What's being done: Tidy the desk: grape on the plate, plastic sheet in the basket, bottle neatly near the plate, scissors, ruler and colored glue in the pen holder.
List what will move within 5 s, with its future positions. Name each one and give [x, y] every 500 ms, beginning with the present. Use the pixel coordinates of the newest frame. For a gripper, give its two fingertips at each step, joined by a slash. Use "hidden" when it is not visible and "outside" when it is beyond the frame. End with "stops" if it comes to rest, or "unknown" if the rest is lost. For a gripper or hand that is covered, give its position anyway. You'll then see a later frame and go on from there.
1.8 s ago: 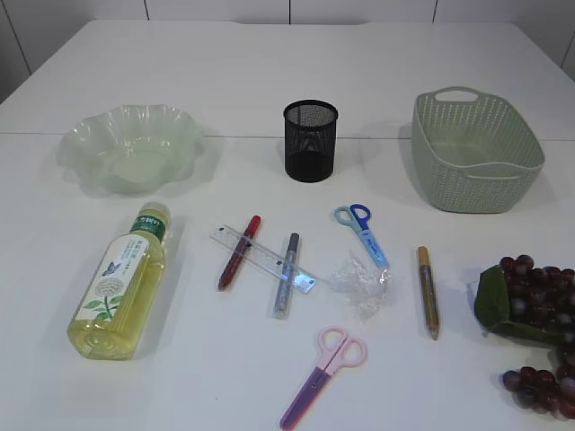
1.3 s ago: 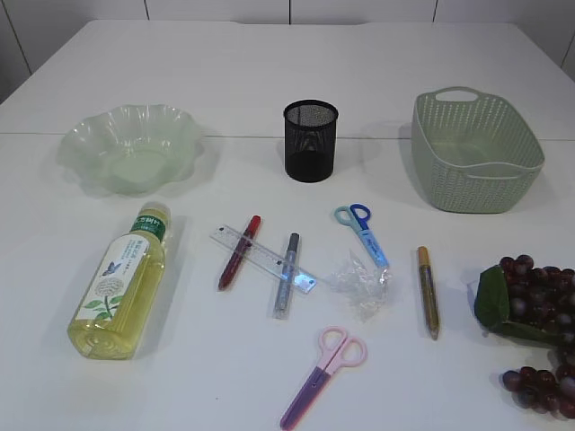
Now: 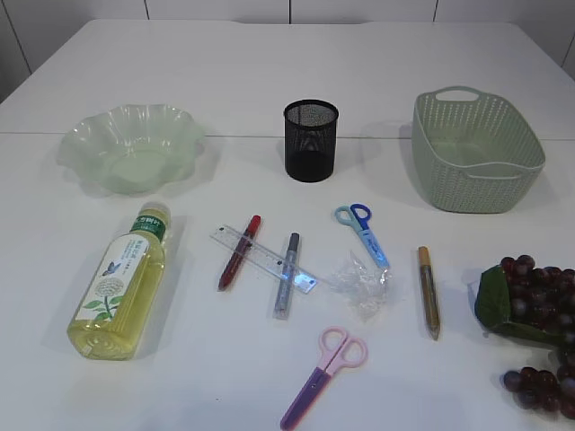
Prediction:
robot's right gripper: outside outside outside outside outside [571, 341]/outside [566, 362]/outside [564, 369]/outside [565, 365]/outside [558, 372]/outside [558, 379]/outside

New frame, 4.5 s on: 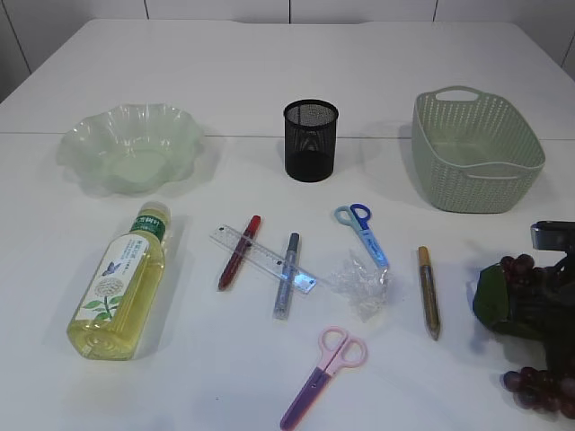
bunch of dark red grapes: [536, 327] [536, 322] [536, 317] [534, 306] [540, 292] [554, 284] [542, 234] [518, 209] [498, 189] [479, 181] [443, 187]
robot's left gripper: outside outside outside outside outside outside outside outside outside [15, 251]/[41, 278] [123, 225]/[143, 247]
robot's right gripper: [557, 373]/outside [559, 379]/outside outside outside outside outside outside [565, 170]/[571, 170] [531, 168]/[536, 170] [503, 152]/[508, 153] [470, 154]/[473, 154]

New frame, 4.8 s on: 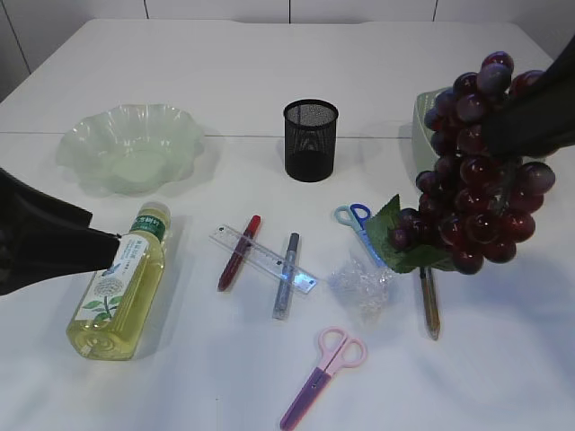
bunch of dark red grapes: [470, 175] [402, 204] [354, 173] [355, 173] [330, 203] [328, 199] [330, 188] [334, 180] [343, 181] [346, 187] [343, 197]
robot's left gripper: [89, 230]/[110, 253] [138, 185]/[158, 204] [182, 174]/[200, 194] [260, 180]/[280, 212] [308, 181]/[332, 211] [326, 192]/[349, 221] [335, 173]/[363, 196] [352, 183]/[367, 196] [359, 181]/[363, 184] [360, 187]/[364, 190] [359, 190]/[363, 193]
robot's right gripper: [493, 144]/[497, 145] [413, 166]/[416, 166] [358, 128]/[362, 128] [353, 131]/[357, 131] [324, 156]/[327, 156] [314, 156]/[318, 156] [304, 117]/[308, 118] [301, 117]/[305, 117] [300, 119]/[304, 119] [297, 124]/[303, 125] [270, 112]/[306, 121]

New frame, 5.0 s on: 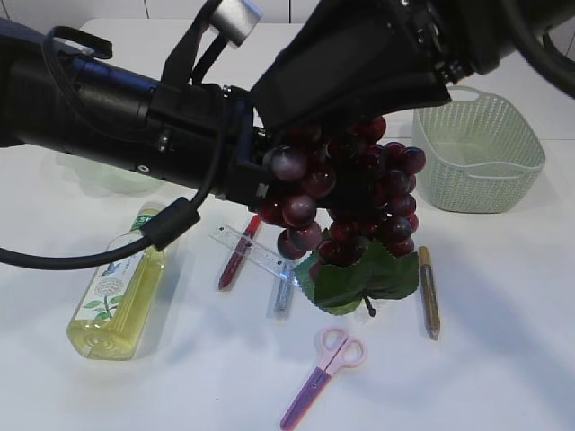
bunch of dark red grapes: [343, 198] [335, 184] [327, 171] [312, 159] [256, 163] [185, 181] [128, 141] [72, 100] [60, 75] [75, 71] [88, 86]
robot's left gripper: [359, 190]/[363, 193] [347, 180]/[351, 183] [340, 176]/[343, 178] [319, 163]/[322, 165] [255, 168]/[257, 169] [184, 185]/[188, 186] [118, 143]/[123, 143] [46, 81]/[53, 81] [20, 47]/[27, 47] [50, 34]/[57, 34] [75, 61]/[81, 61]
robot's right gripper: [269, 112]/[306, 121] [280, 120]/[323, 125] [283, 105]/[331, 111] [303, 106]/[352, 107] [314, 117]/[361, 116] [335, 131]/[386, 129] [364, 136]/[419, 132] [363, 132]/[423, 134] [364, 131]/[424, 135] [370, 132]/[430, 134] [374, 133]/[434, 133]

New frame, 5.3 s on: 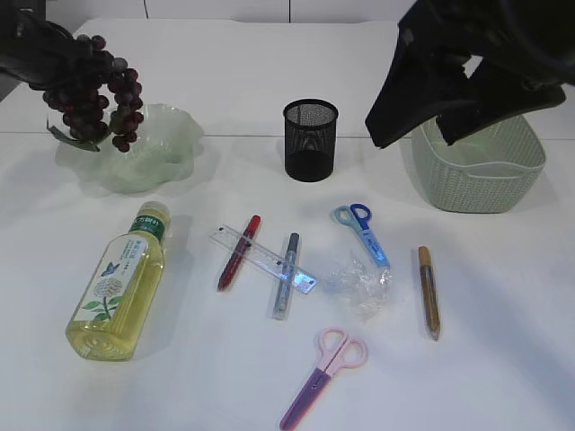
bunch of dark red grapes: [95, 97] [114, 121] [122, 132] [130, 143] [135, 149] stops
robot's left gripper: [82, 83]/[88, 83] [100, 104]/[106, 104] [94, 102]/[123, 97] [87, 100]/[121, 95] [30, 53]/[67, 48] outside outside outside outside stops
robot's right gripper: [380, 134]/[440, 132] [380, 132]/[440, 129] [380, 131]/[439, 128] [380, 130]/[439, 128] [386, 128]/[445, 123] [400, 138]/[462, 134] [405, 167]/[471, 166] [390, 239]/[447, 229] [369, 277]/[418, 263] [350, 265]/[396, 252] [347, 285]/[392, 272]

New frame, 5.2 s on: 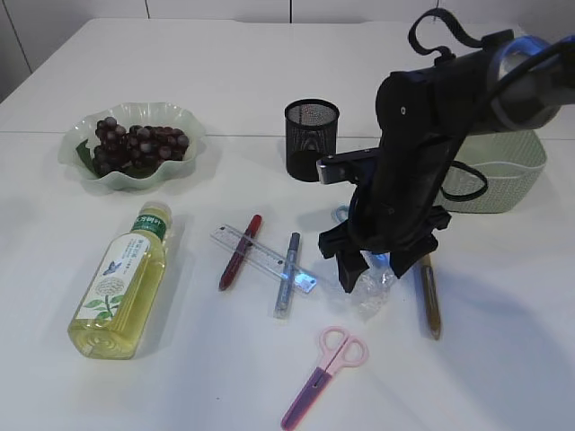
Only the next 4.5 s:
crumpled clear plastic sheet: [361, 286] [366, 289] [369, 291] [377, 302] [371, 293] [343, 206] [390, 102] [454, 109] [490, 119] [467, 158]
robot's right gripper: [346, 287]/[390, 274] [348, 297]/[392, 283] [350, 298]/[390, 285] [372, 303]/[381, 300] [365, 284]/[373, 282] [336, 205]/[344, 204] [395, 101]/[403, 101] [494, 94]/[502, 94] [488, 118]/[497, 118] [471, 120]/[516, 122]

